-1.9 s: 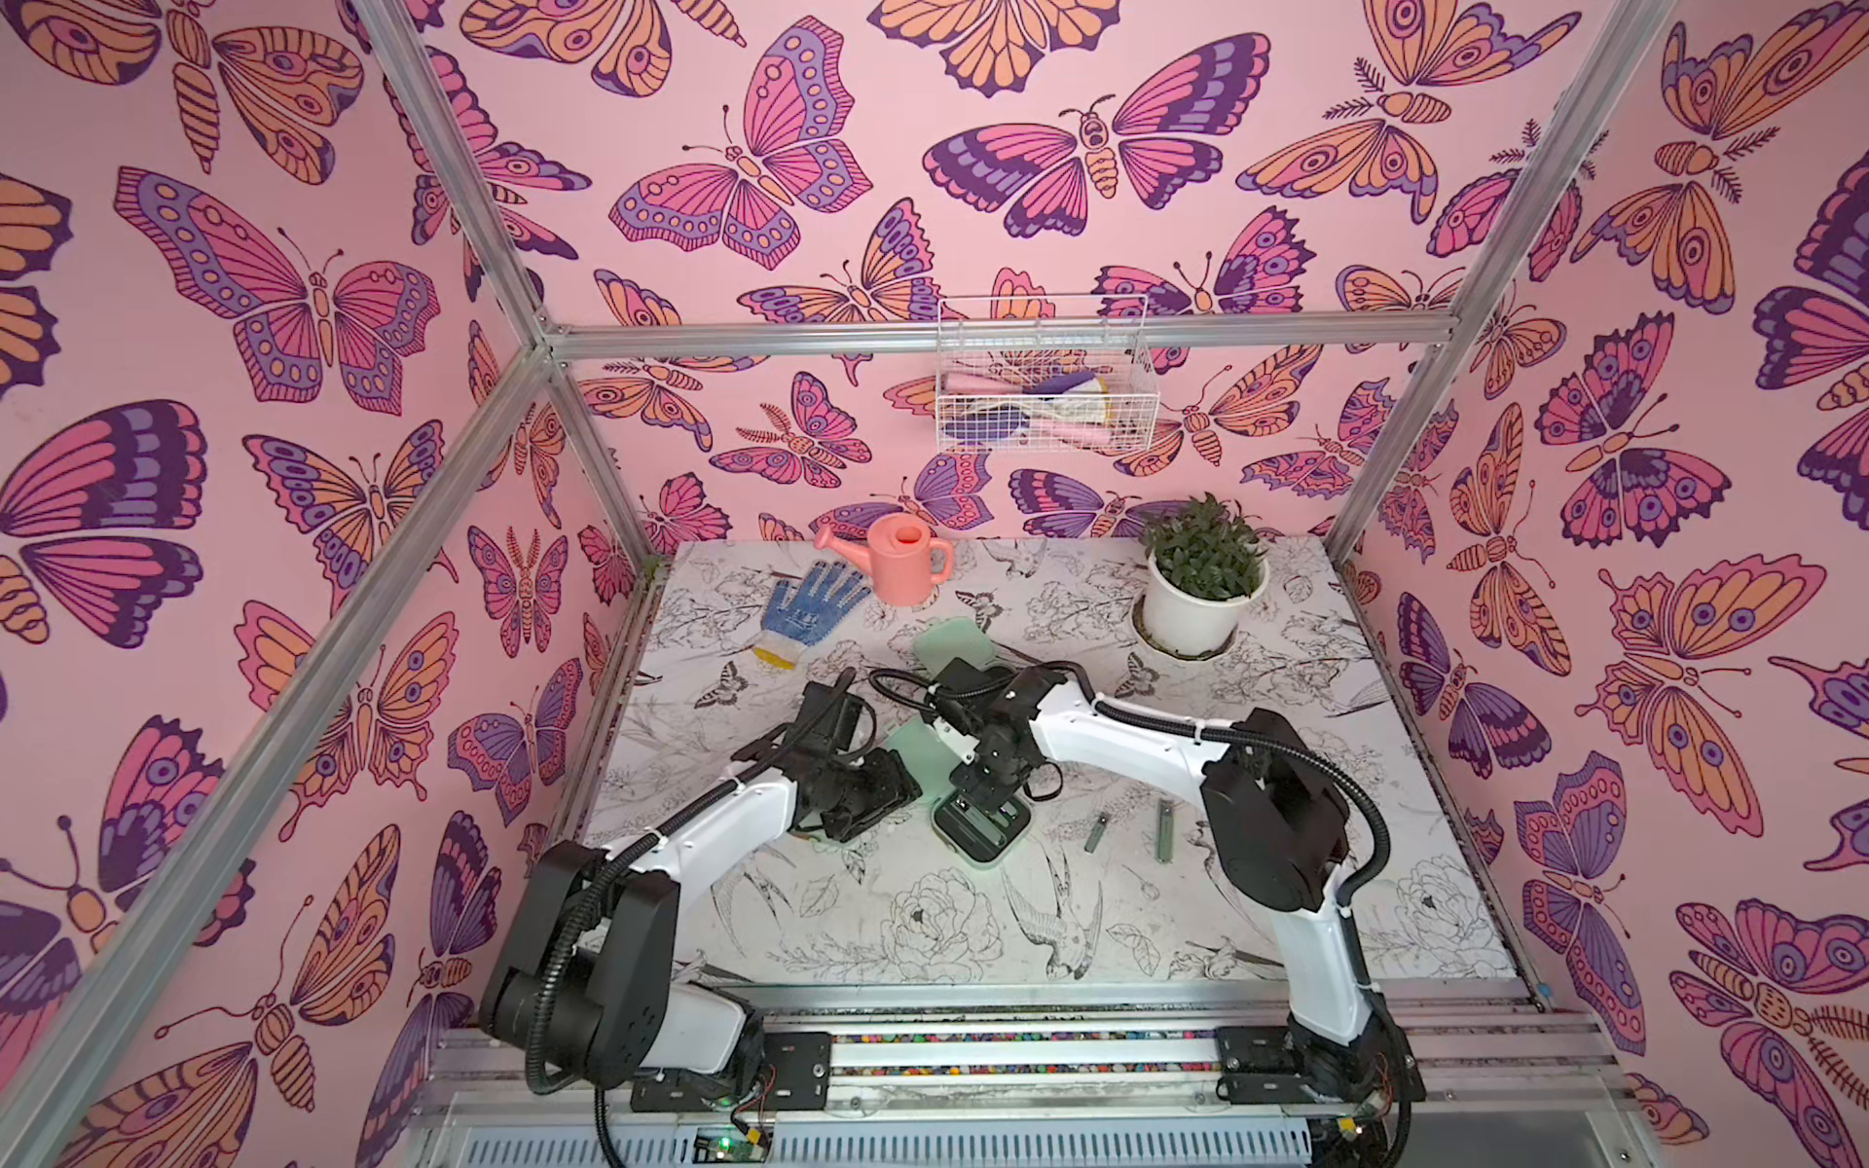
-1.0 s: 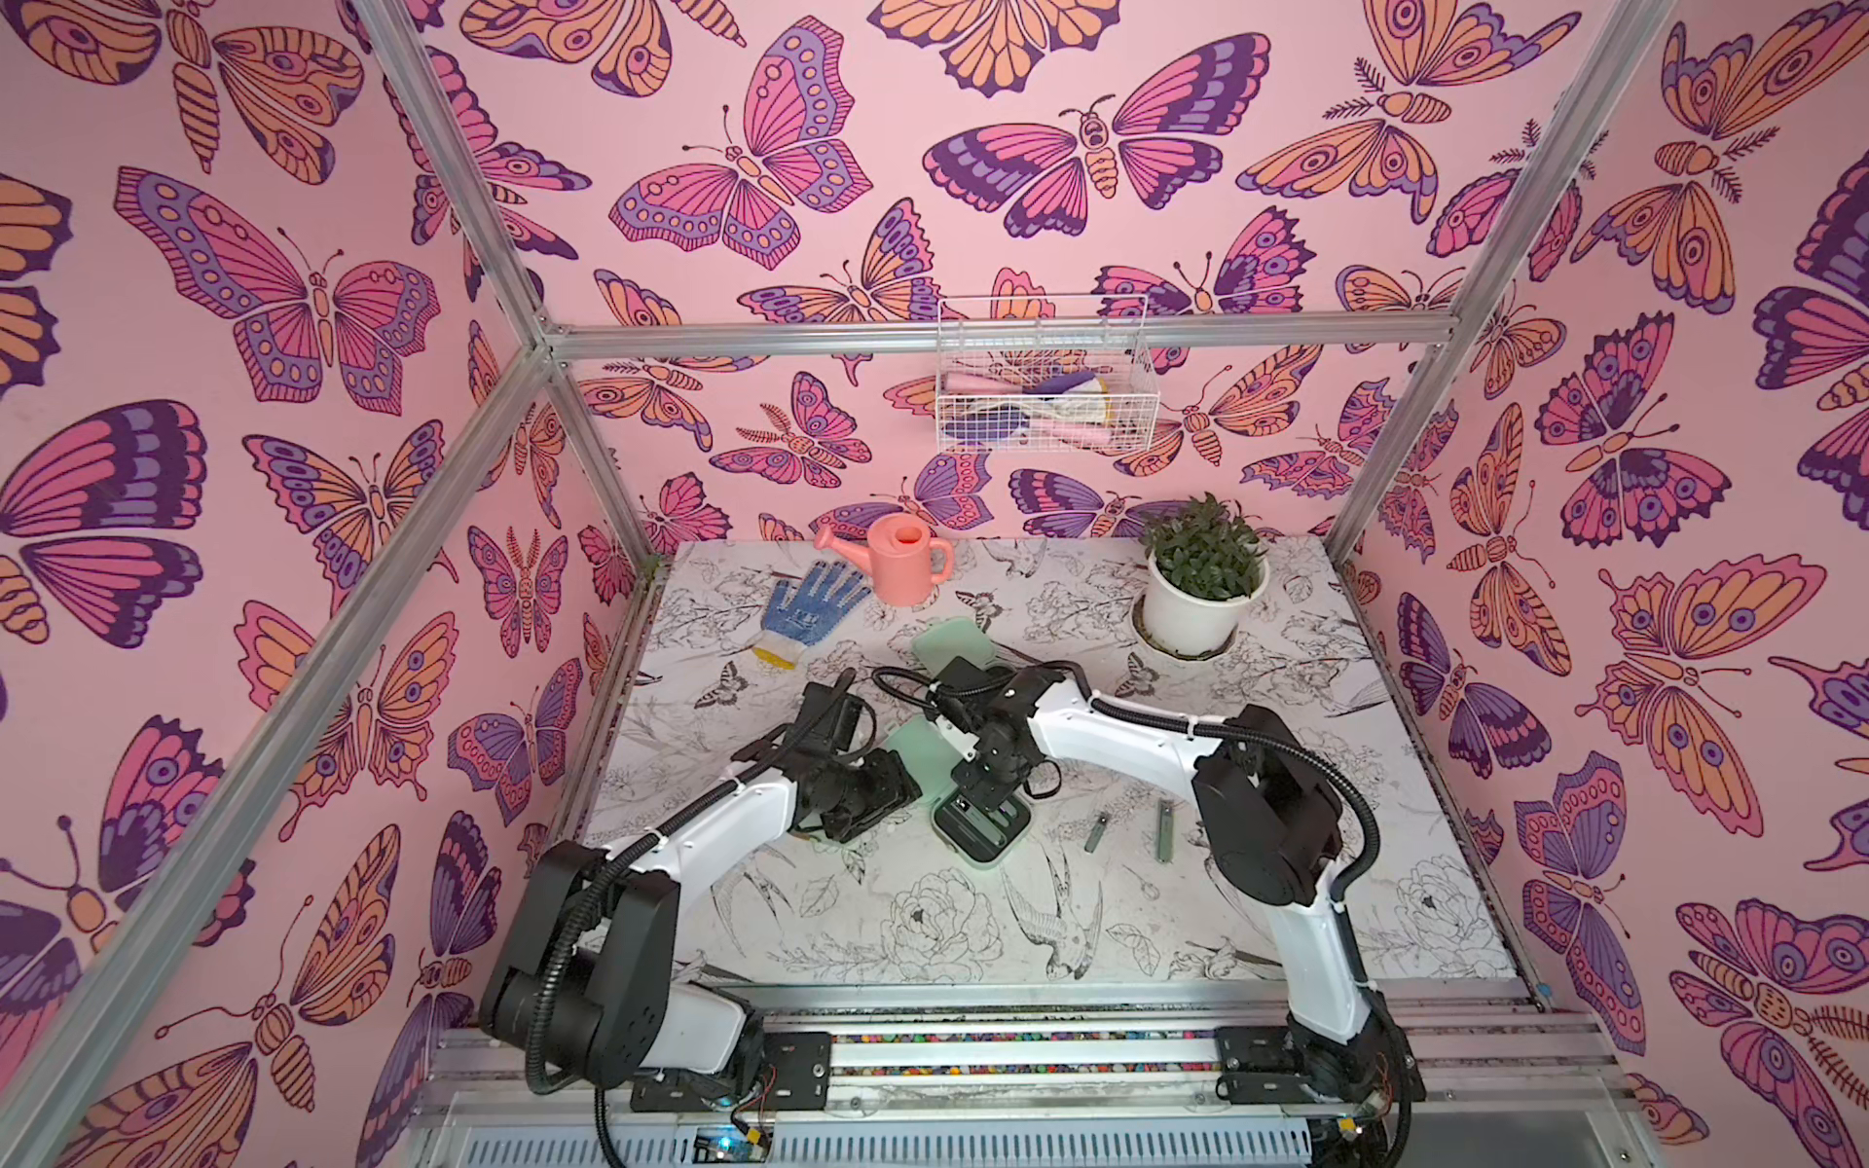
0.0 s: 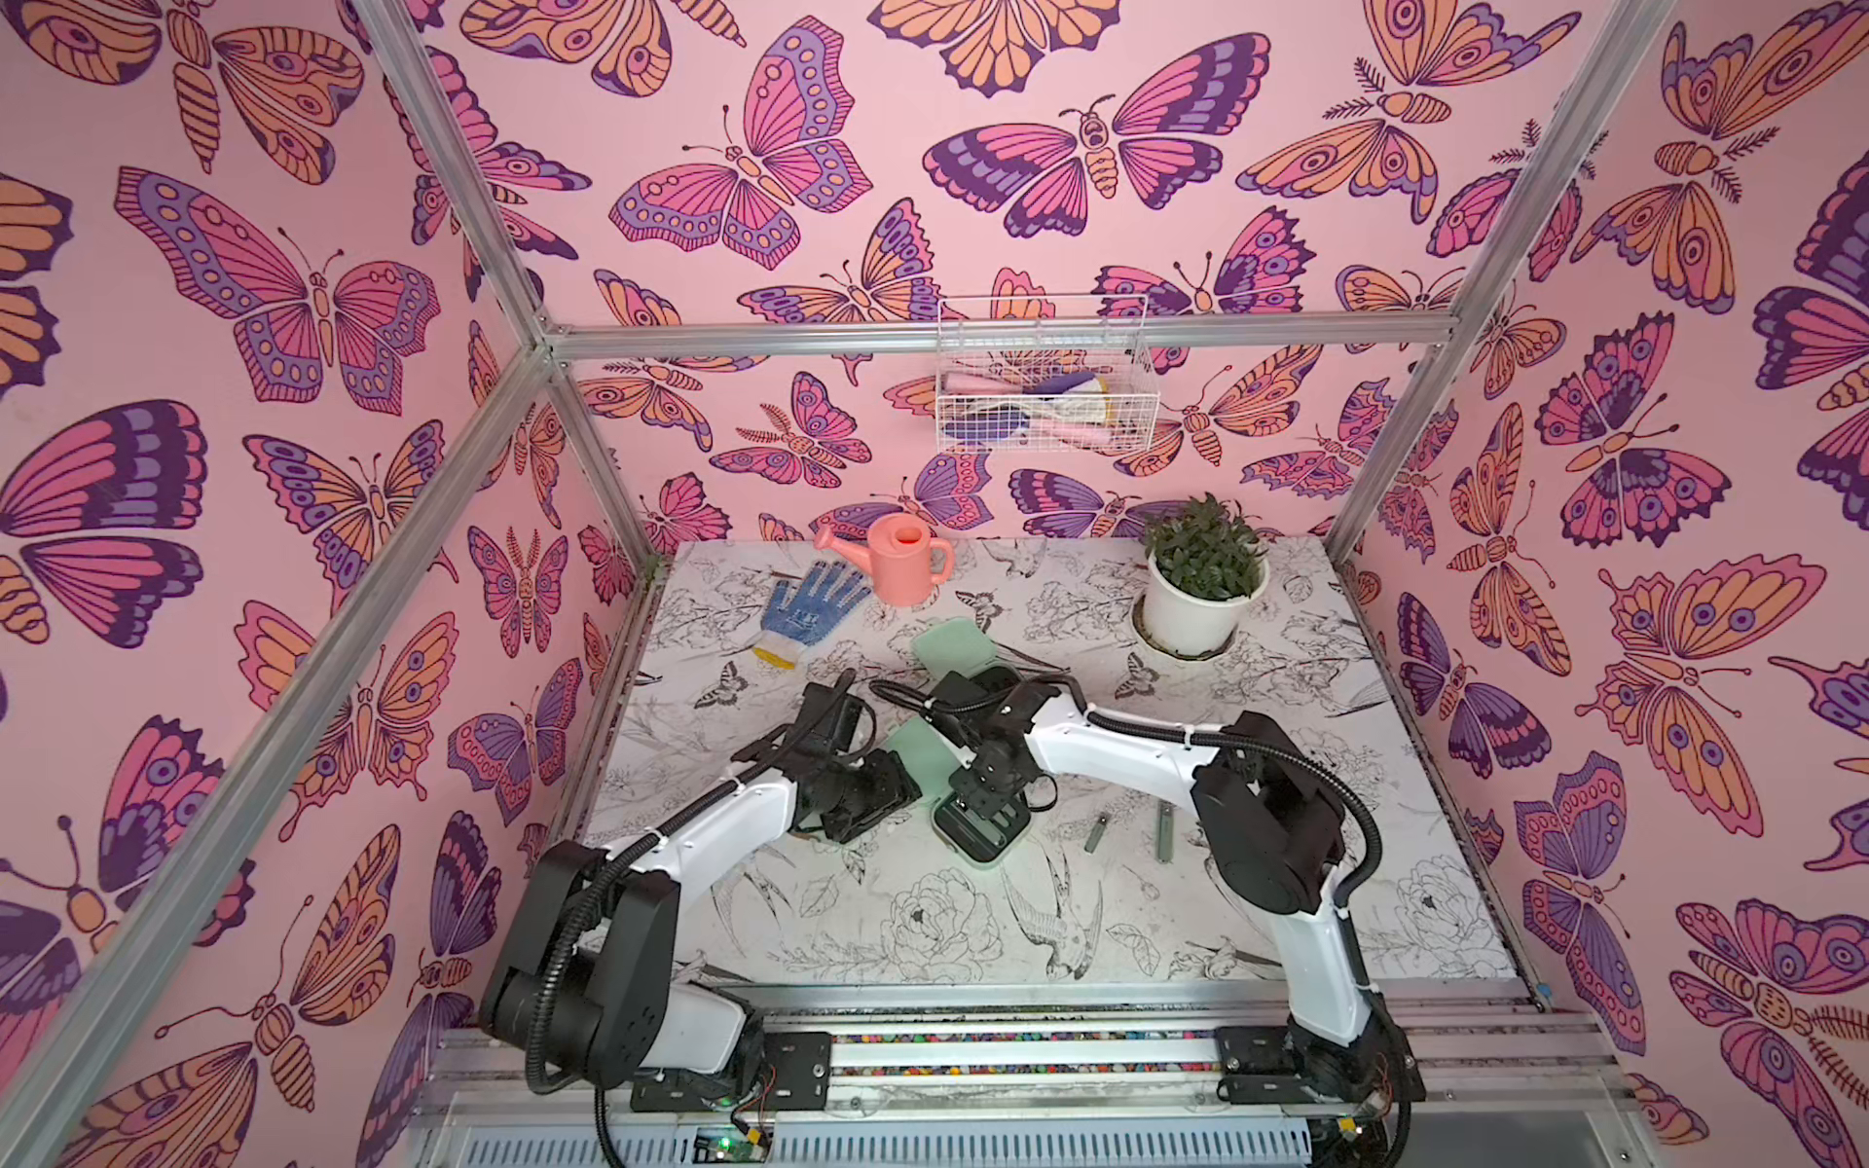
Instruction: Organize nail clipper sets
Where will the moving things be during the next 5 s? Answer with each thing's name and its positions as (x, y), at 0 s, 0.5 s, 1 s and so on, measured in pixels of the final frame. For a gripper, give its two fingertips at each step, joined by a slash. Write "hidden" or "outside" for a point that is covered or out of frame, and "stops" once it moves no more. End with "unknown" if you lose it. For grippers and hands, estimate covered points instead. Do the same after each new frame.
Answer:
robot's left gripper: (881, 817)/(920, 793) (881, 817)/(920, 793) (881, 817)/(920, 793) (868, 783)/(915, 757) (874, 731)/(917, 707) (887, 738)/(927, 716) (895, 744)/(933, 721) (900, 727)/(938, 704) (937, 751)/(975, 730) (944, 767)/(981, 745) (951, 807)/(988, 785)
robot's right gripper: (982, 791)/(986, 788) (984, 793)/(986, 791) (989, 801)/(991, 799) (982, 774)/(992, 768) (1019, 853)/(1055, 859) (994, 849)/(1029, 871) (990, 829)/(1022, 854) (977, 817)/(1008, 842) (957, 799)/(989, 821) (972, 831)/(1007, 847) (994, 834)/(1014, 847)

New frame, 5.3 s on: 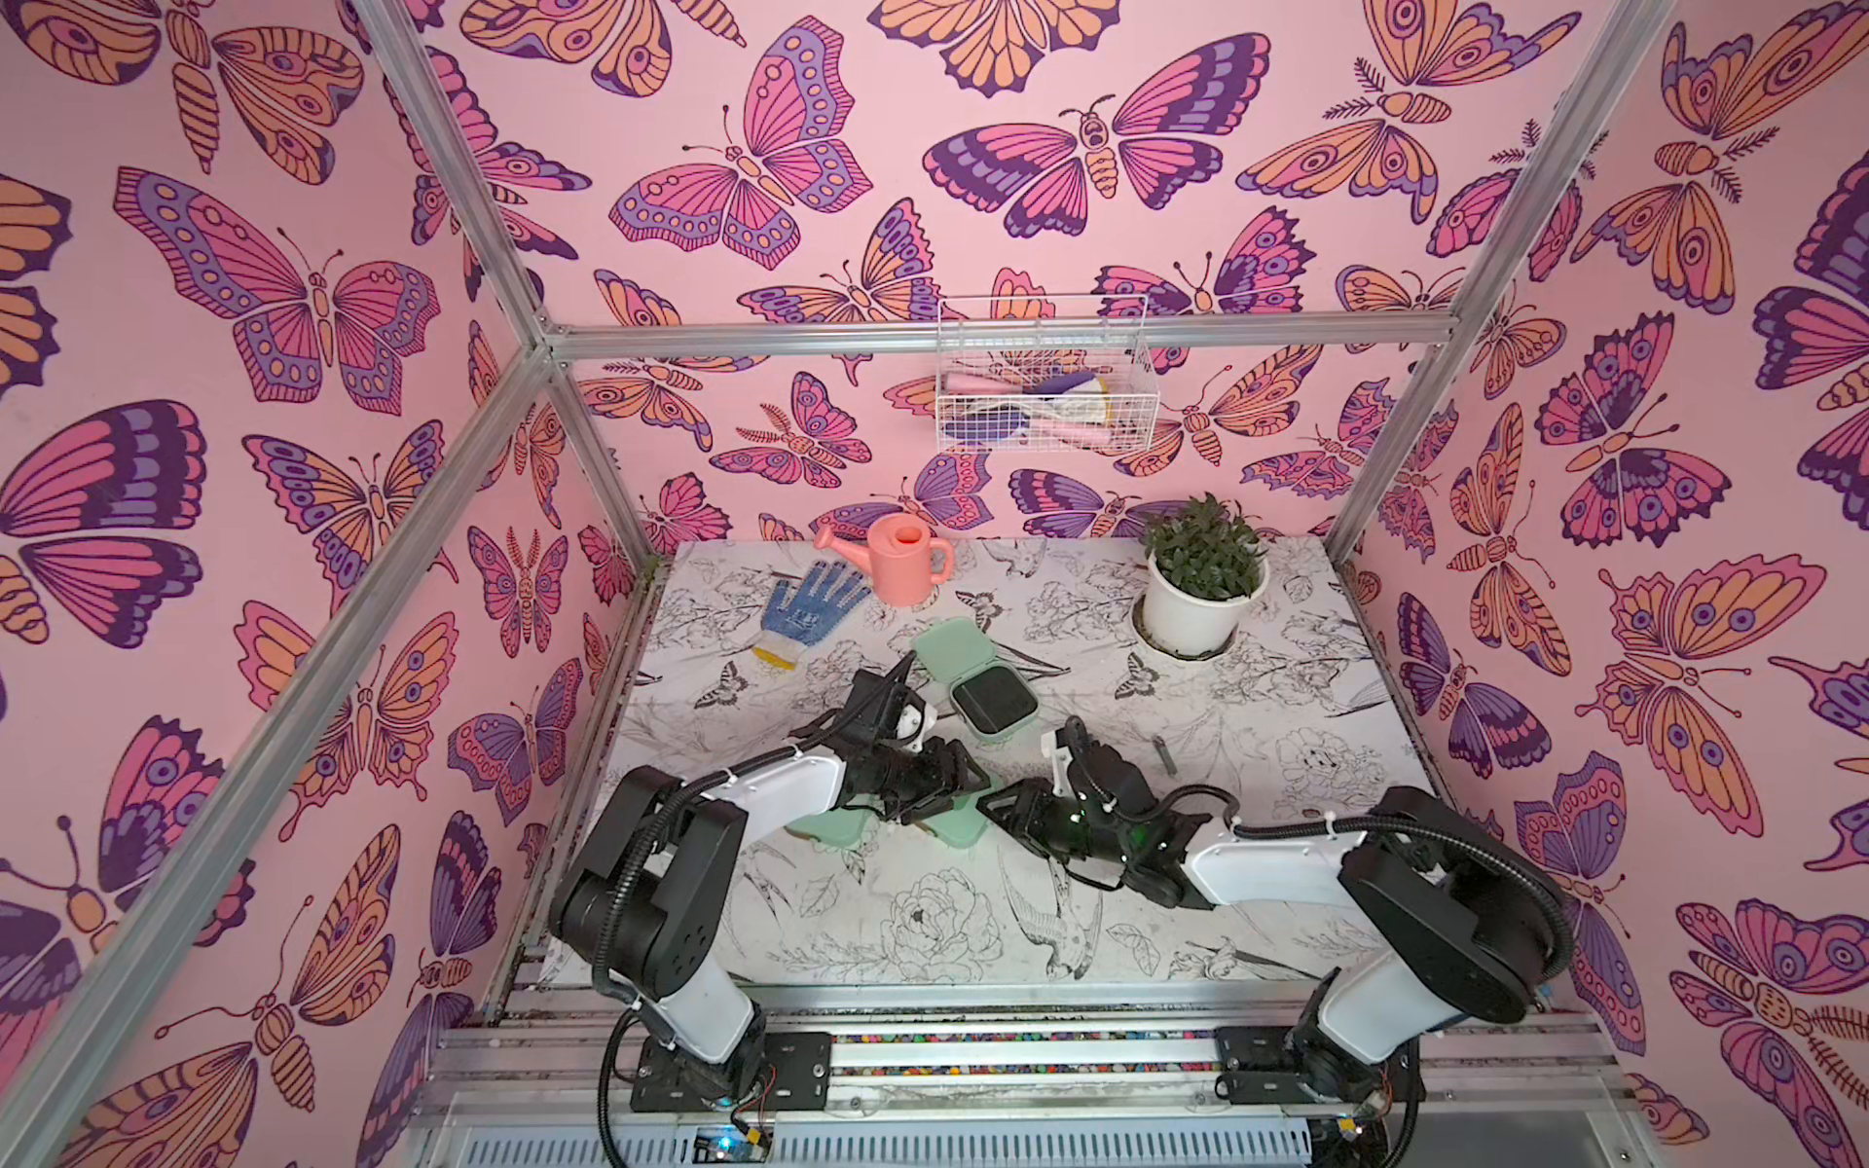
robot's left gripper: (954, 805)/(990, 785) (954, 804)/(990, 784) (954, 804)/(990, 784) (954, 804)/(990, 785) (955, 804)/(990, 785) (955, 804)/(990, 785) (954, 804)/(990, 785) (954, 804)/(990, 785) (923, 800)/(966, 783) (873, 760)/(917, 751) (894, 770)/(933, 764)

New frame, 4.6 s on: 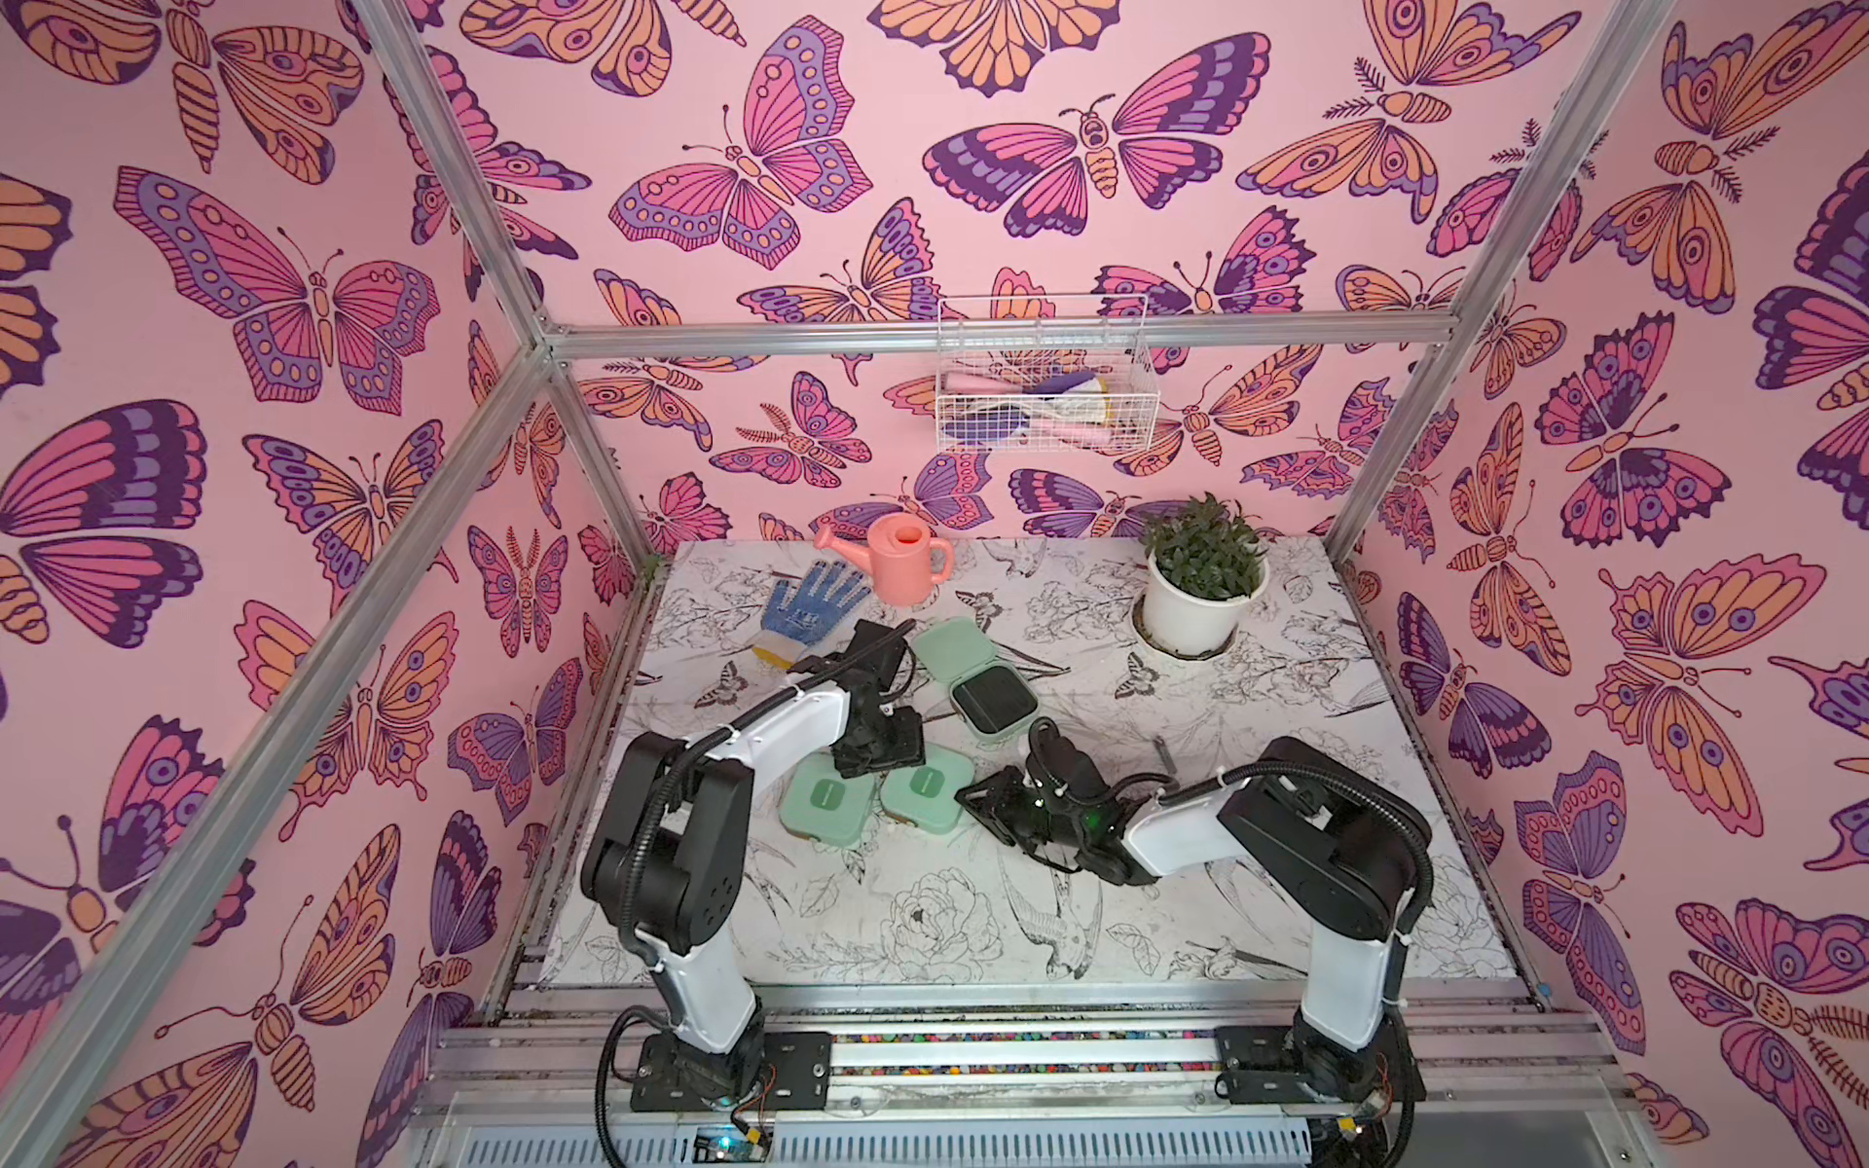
mint green manicure case: (926, 788) (926, 788) (926, 786) (924, 774) (909, 743) (899, 723) stops
robot's left gripper: (879, 766)/(922, 758) (895, 771)/(931, 765) (897, 765)/(929, 760) (902, 745)/(935, 740) (919, 704)/(950, 698) (891, 717)/(924, 707) (886, 690)/(928, 677) (905, 724)/(949, 712) (906, 726)/(950, 714) (908, 727)/(952, 715) (912, 741)/(956, 729)
robot's right gripper: (956, 797)/(964, 807) (956, 798)/(964, 807) (954, 795)/(960, 803) (947, 788)/(954, 796) (910, 776)/(918, 784) (905, 741)/(919, 752) (971, 694)/(999, 706) (1028, 709)/(1051, 708) (1025, 697)/(1046, 696) (1020, 691)/(1028, 691) (1039, 715)/(1041, 715)

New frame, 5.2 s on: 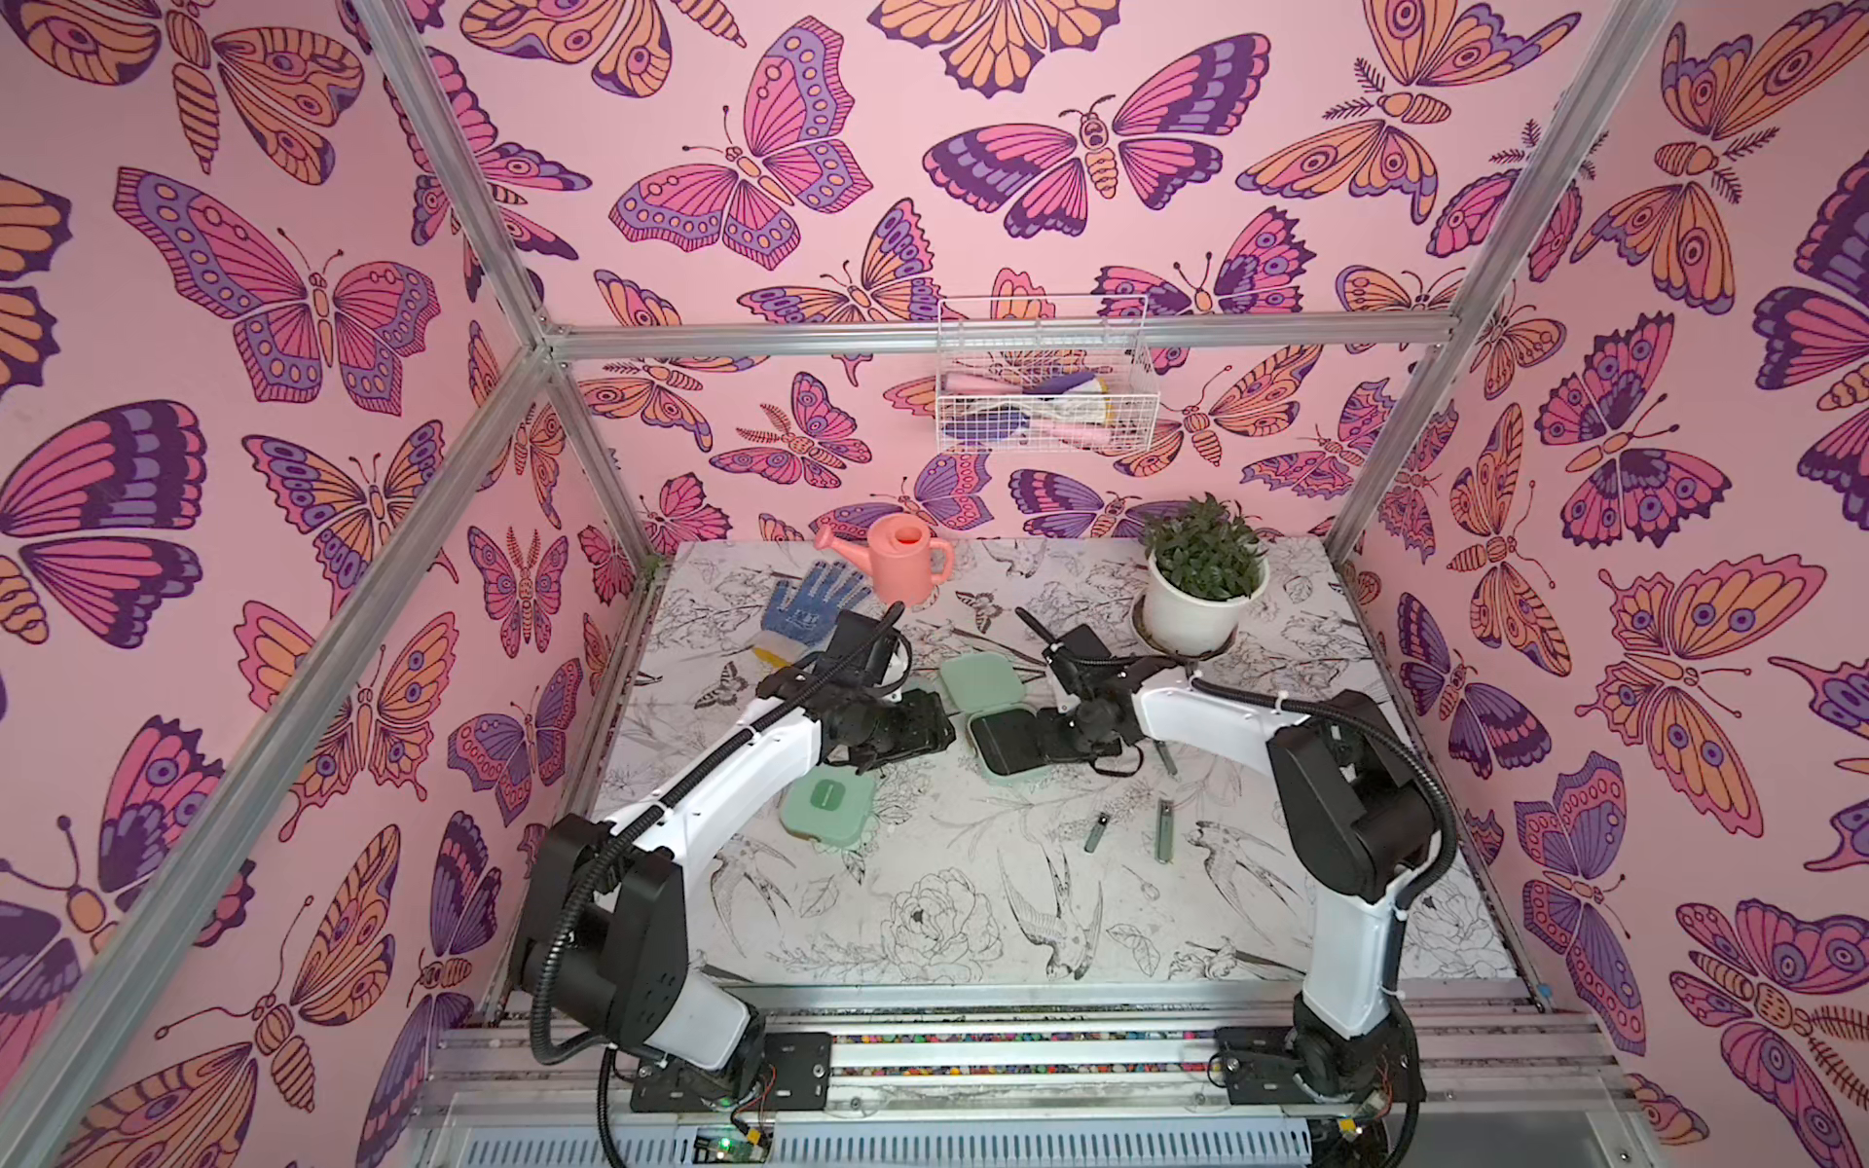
open mint green manicure case: (993, 715) (988, 792) stops
large green nail clipper: (1162, 829) (1162, 829) (1162, 829) (1162, 829) (1162, 829) (1160, 830) (1162, 833) (1121, 826) (1012, 825) (996, 829) (996, 829)
robot's left gripper: (911, 747)/(955, 735) (904, 774)/(949, 760) (902, 814)/(948, 800) (903, 815)/(948, 800) (903, 817)/(947, 802) (903, 817)/(947, 802) (903, 817)/(947, 802) (903, 816)/(947, 801) (895, 815)/(938, 798) stops
robot's right gripper: (1048, 750)/(1050, 750) (1045, 837)/(1056, 837) (1090, 782)/(1126, 785) (1158, 803)/(1194, 811) (1148, 821)/(1172, 826) (1153, 822)/(1170, 826) (1154, 831)/(1168, 835) (1107, 807)/(1120, 806) (1006, 831)/(1018, 827) (989, 833)/(1001, 830) (989, 828)/(1001, 825)

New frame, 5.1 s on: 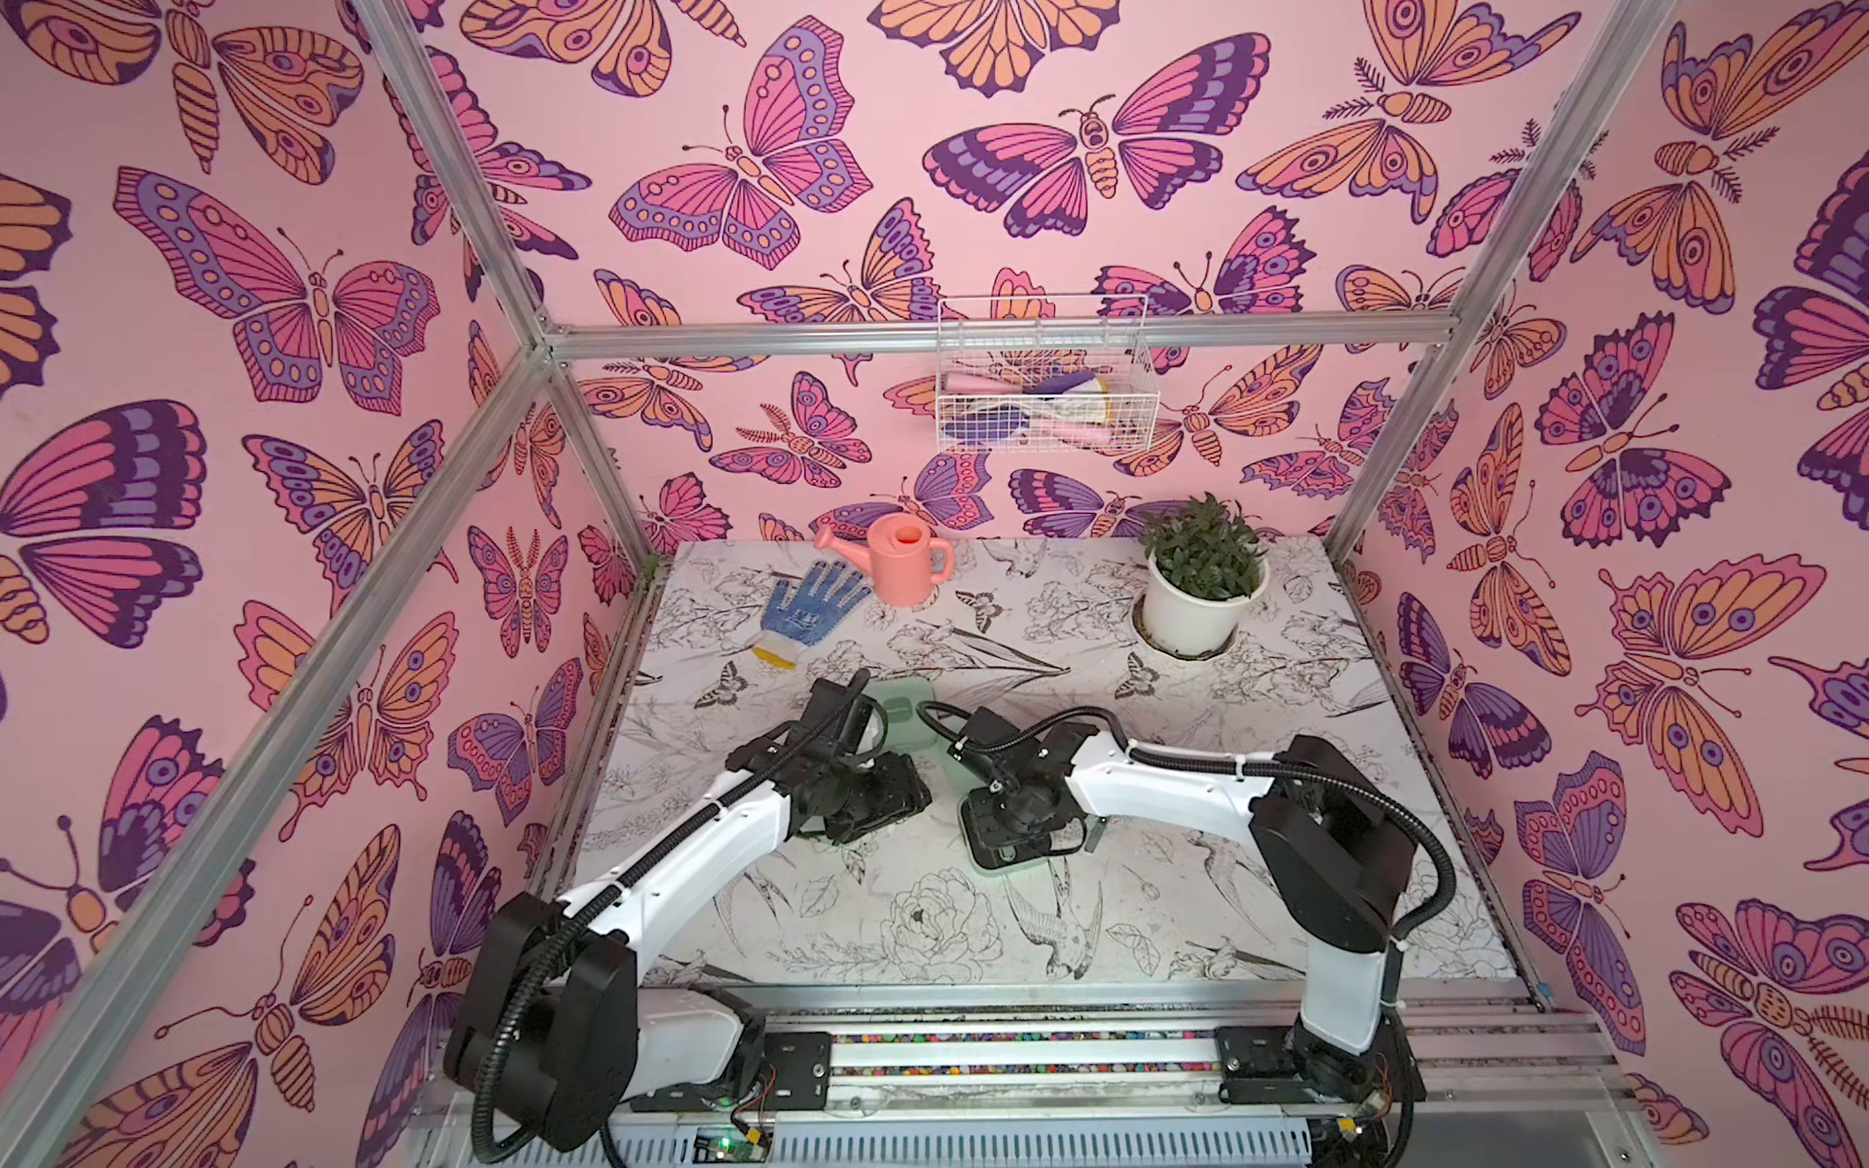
robot's right gripper: (989, 828)/(1001, 826) (991, 833)/(1004, 831) (988, 832)/(1000, 830) (988, 832)/(1002, 830) (986, 829)/(1006, 824) (988, 821)/(1000, 819) (991, 831)/(996, 830) (992, 833)/(996, 832) (1025, 790)/(1045, 788) (1151, 740)/(1187, 744) (1152, 753)/(1181, 754)

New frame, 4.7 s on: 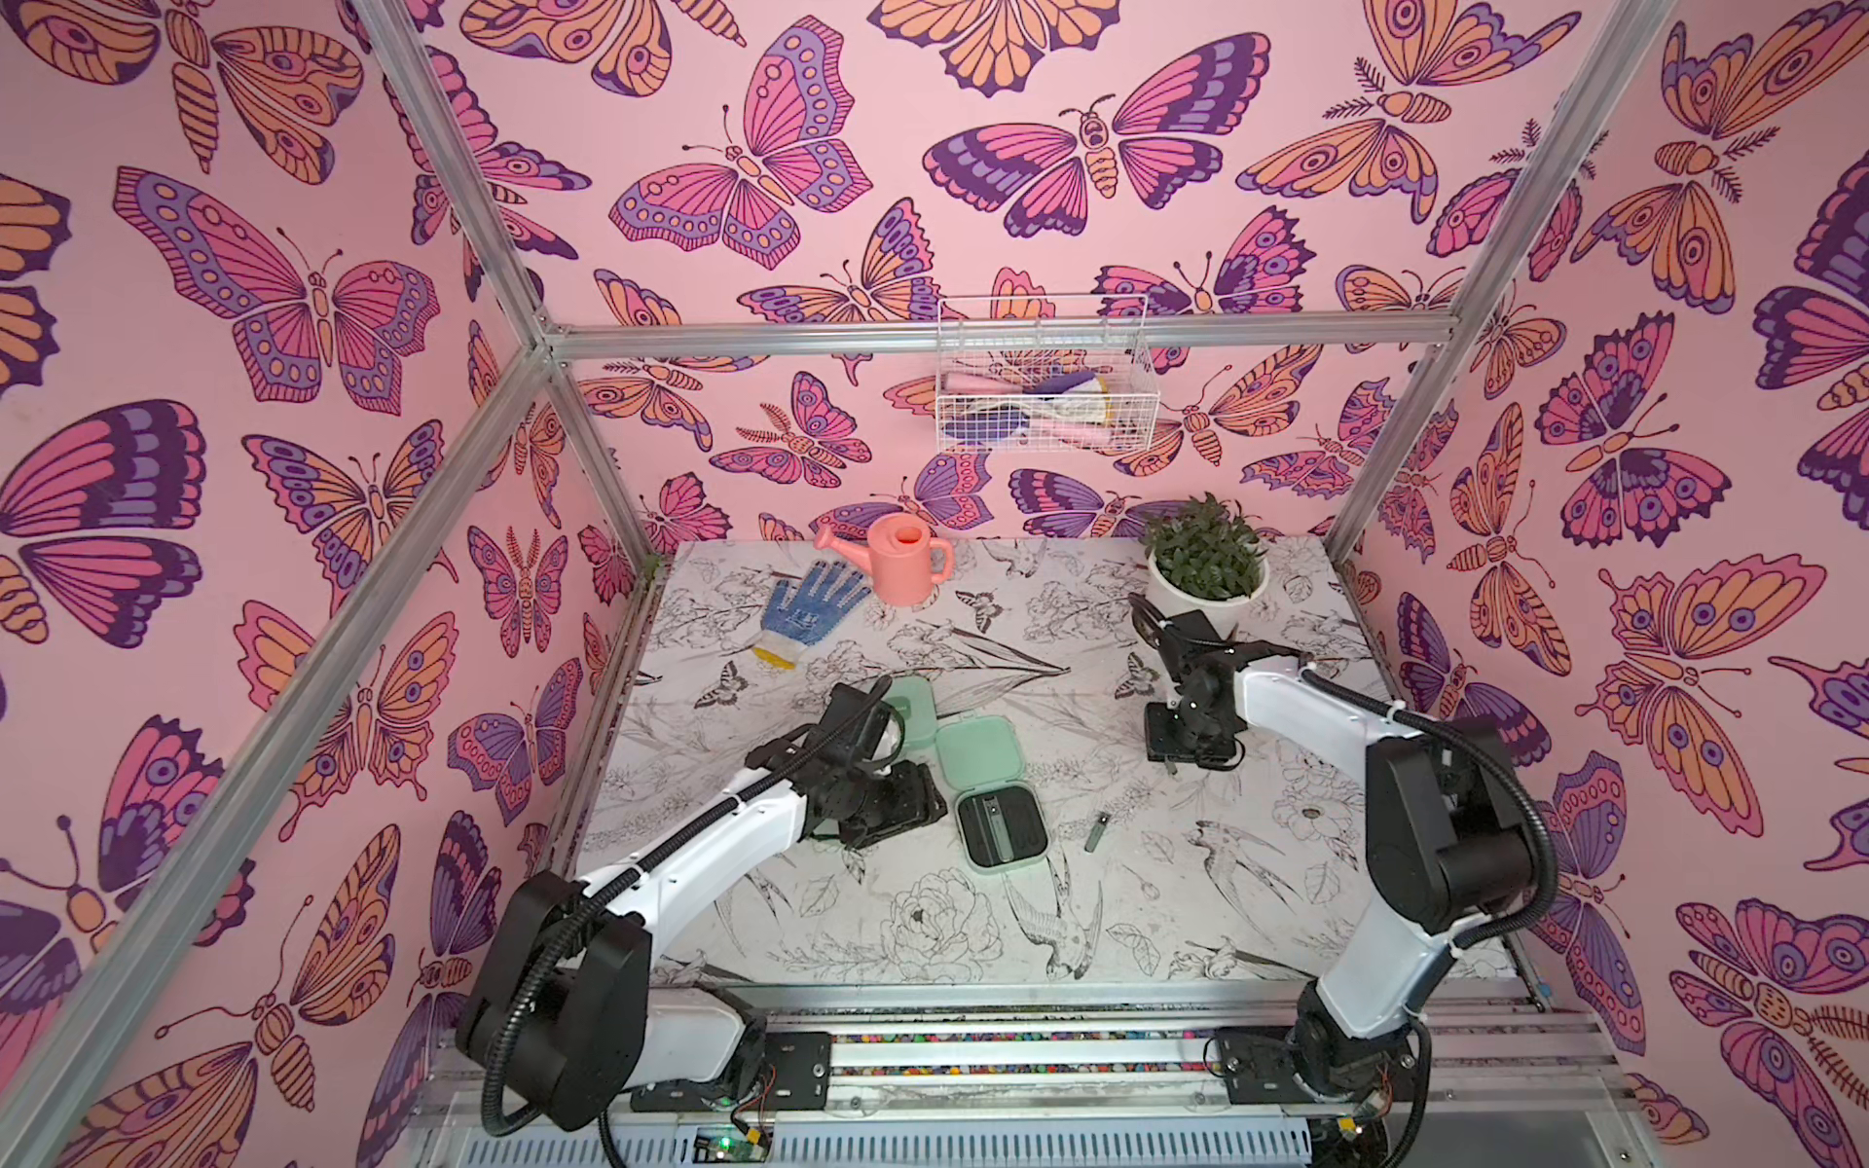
small green nail clipper: (1162, 753) (1165, 753) (1152, 756) (1139, 759) (1037, 809) (1016, 821) stops
robot's right gripper: (1149, 752)/(1184, 755) (1155, 752)/(1176, 752) (1159, 749)/(1165, 749) (1149, 750)/(1155, 750) (1039, 797)/(1045, 796) (1003, 819)/(1009, 817) stops

